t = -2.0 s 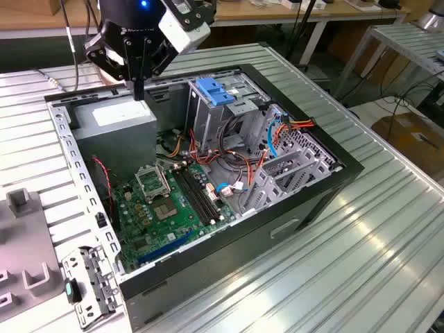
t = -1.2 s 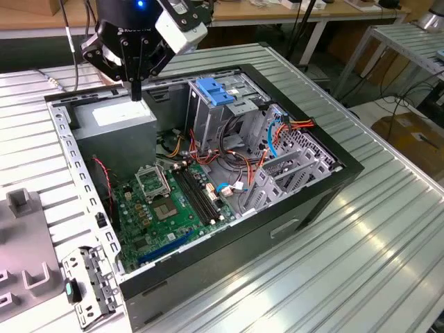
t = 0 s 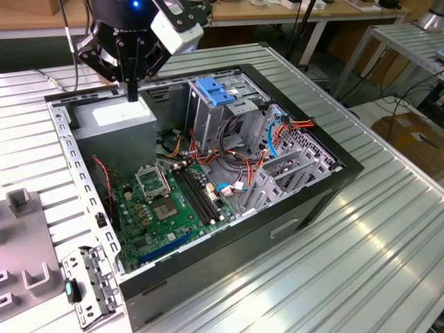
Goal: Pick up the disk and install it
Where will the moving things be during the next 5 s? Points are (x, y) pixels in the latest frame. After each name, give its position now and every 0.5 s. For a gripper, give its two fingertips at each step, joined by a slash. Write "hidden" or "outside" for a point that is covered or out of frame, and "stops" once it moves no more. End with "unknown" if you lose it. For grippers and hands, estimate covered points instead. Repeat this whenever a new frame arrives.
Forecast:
gripper: (135, 100)/(134, 100) (132, 101)/(132, 101) (130, 101)/(130, 101) (128, 102)/(128, 102) (127, 102)/(126, 102) (124, 103)/(124, 103) (122, 103)/(121, 103) (119, 104)/(118, 104) (116, 105)/(116, 105) (113, 106)/(113, 106) (110, 106)/(110, 106)

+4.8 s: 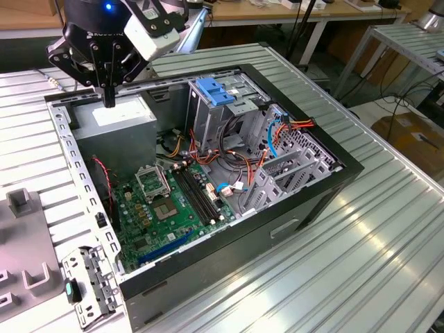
gripper: (112, 106)/(111, 106) (109, 107)/(108, 107) (107, 107)/(106, 107) (103, 108)/(103, 108) (99, 109)/(99, 109) (95, 110)/(94, 110) (88, 112)/(88, 112) (83, 113)/(83, 113) (78, 114)/(78, 114) (75, 115)/(74, 115) (74, 115)/(74, 115)

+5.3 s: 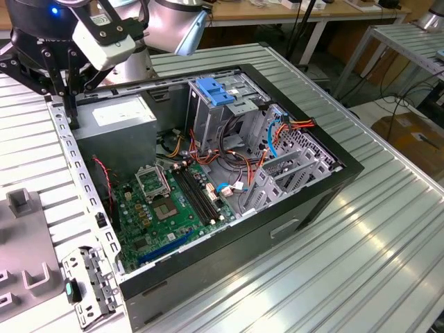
gripper: (74, 115)/(74, 115) (70, 116)/(70, 116) (63, 118)/(62, 118) (53, 120)/(53, 120) (40, 123)/(39, 123) (30, 126)/(30, 126) (21, 128)/(20, 128) (8, 130)/(8, 131) outside outside outside

